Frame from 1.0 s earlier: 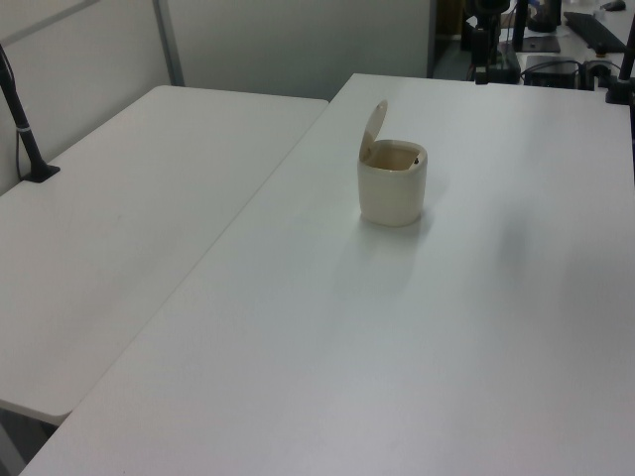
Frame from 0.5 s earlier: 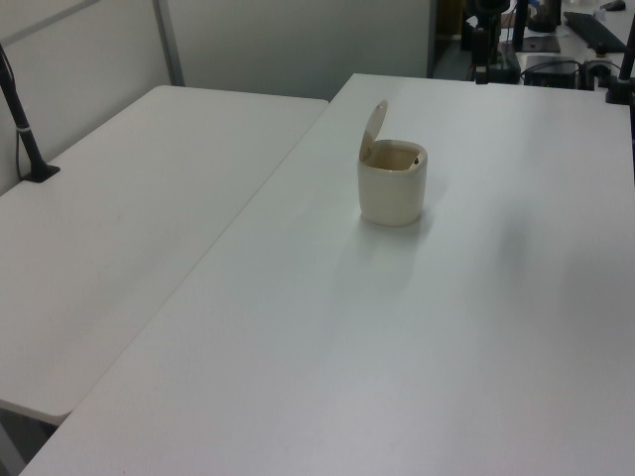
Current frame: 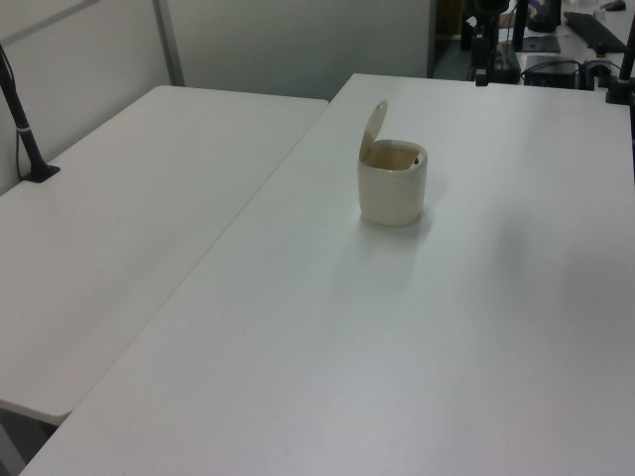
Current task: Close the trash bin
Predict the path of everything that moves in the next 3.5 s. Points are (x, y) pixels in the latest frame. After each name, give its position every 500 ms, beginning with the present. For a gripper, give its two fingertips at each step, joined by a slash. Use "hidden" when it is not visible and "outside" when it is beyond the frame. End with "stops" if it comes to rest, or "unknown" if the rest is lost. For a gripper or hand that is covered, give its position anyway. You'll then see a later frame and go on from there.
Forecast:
gripper: (486, 73)/(481, 86) (438, 82)/(438, 82) (371, 80)/(371, 80) (358, 108)/(358, 108) (395, 130)/(395, 130) (411, 155)/(411, 155) (408, 158)/(408, 159) (440, 120)/(439, 122)

